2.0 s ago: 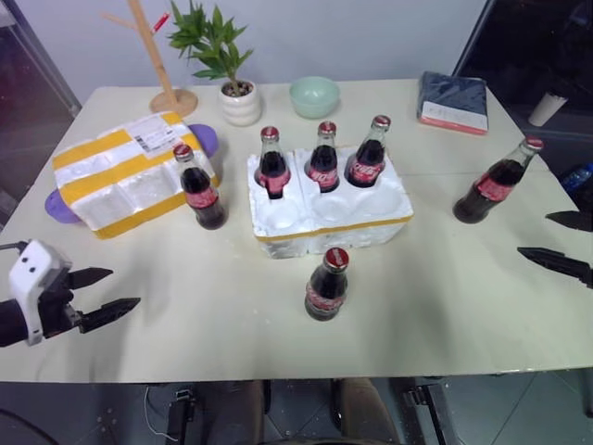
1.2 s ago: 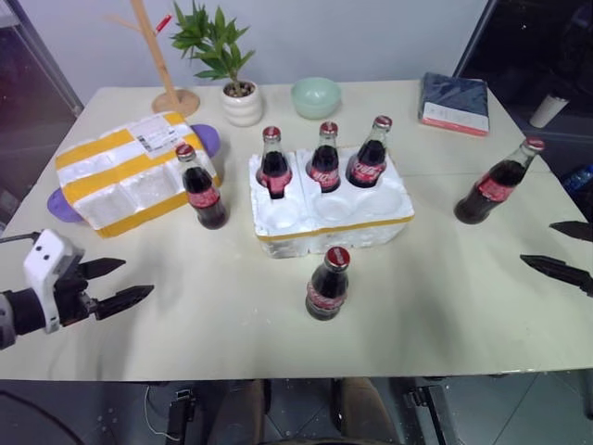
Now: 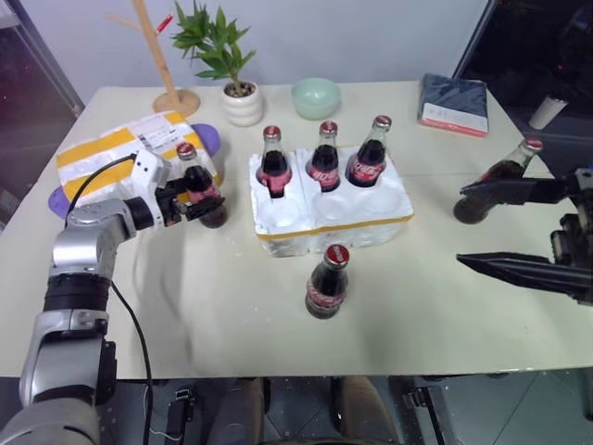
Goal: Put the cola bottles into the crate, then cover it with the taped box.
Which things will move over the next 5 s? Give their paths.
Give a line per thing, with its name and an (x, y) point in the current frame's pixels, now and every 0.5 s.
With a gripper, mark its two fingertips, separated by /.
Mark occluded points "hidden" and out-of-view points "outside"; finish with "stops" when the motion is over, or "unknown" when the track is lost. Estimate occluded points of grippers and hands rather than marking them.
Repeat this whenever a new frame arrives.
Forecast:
glass cola bottle: (201, 190) (196, 180) (234, 166) (279, 181) (278, 187) (276, 193) (275, 198) stops
glass cola bottle: (327, 286) (327, 286) (327, 286) (327, 286) (327, 286) (327, 286) (327, 286) (329, 276) (333, 254) (336, 217) (339, 180)
left gripper: (200, 179)/(225, 198) (193, 173)/(216, 190) (234, 161)/(253, 183) (281, 176)/(295, 205) (266, 197)/(272, 234) (252, 217)/(250, 263) (244, 228)/(236, 279) (250, 215)/(245, 267) (251, 208)/(248, 259) (252, 202)/(251, 252) (252, 197)/(253, 246)
right gripper: (460, 191)/(455, 257) (447, 190)/(439, 248) (449, 193)/(435, 246) (455, 196)/(434, 244) (417, 219)/(402, 268) (380, 243)/(369, 292) (341, 267)/(335, 317) (319, 261)/(308, 295) (318, 243)/(305, 274) (321, 212)/(307, 240) (324, 180)/(309, 206)

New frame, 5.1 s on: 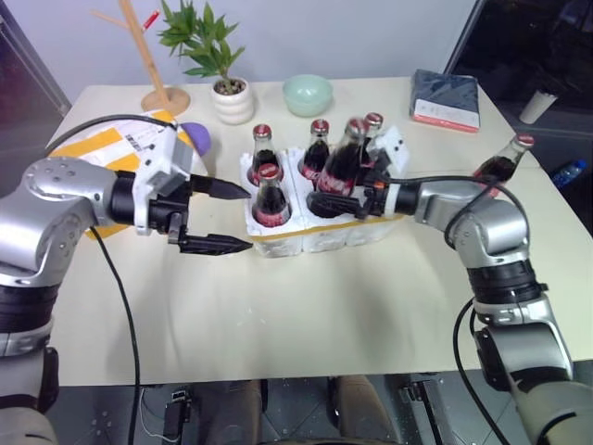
glass cola bottle: (339, 172) (332, 186) stops
glass cola bottle: (494, 184) (494, 184) (494, 184) (494, 184) (492, 183) (478, 164) (417, 140) (401, 155) (386, 170) (374, 182) (378, 182)
left gripper: (252, 196)/(254, 245) (258, 189)/(259, 238) (276, 182)/(276, 235) (283, 183)/(283, 238) (284, 184)/(284, 240) (284, 180)/(284, 237) (283, 177)/(283, 235) (258, 172)/(263, 227) (233, 166)/(243, 220) (185, 154)/(206, 205) (123, 185)/(137, 219)
right gripper: (324, 173)/(309, 199) (360, 158)/(341, 186) (499, 187)/(459, 202) (528, 183)/(485, 192) (499, 166)/(464, 177) (482, 149)/(451, 159) (410, 125)/(385, 144) (416, 131)/(394, 157) (422, 136)/(403, 170) (421, 141)/(406, 184) (420, 143)/(405, 185)

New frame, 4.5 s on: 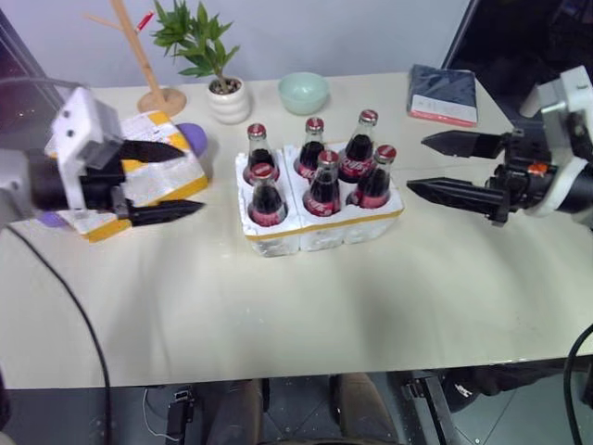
white foam box with yellow tape: (134, 172) (134, 172) (134, 172) (134, 171) (134, 165) (133, 159) (169, 120) (219, 78) (270, 76) (307, 99) (344, 121)
left gripper: (185, 154)/(206, 205) (123, 185)/(137, 219) (61, 215)/(67, 233) (41, 228)/(48, 234) (54, 208)/(60, 217) (67, 188)/(71, 200) (87, 150)/(94, 165) (116, 102)/(123, 121) (154, 90)/(162, 110) (190, 104)/(196, 124) (226, 119)/(230, 137)
right gripper: (421, 141)/(406, 184) (420, 143)/(405, 185) (419, 144)/(405, 187) (422, 144)/(408, 186) (433, 143)/(416, 186) (444, 142)/(424, 185) (442, 153)/(422, 194) (438, 163)/(418, 202) (434, 170)/(413, 208) (436, 174)/(414, 209) (439, 178)/(415, 211)

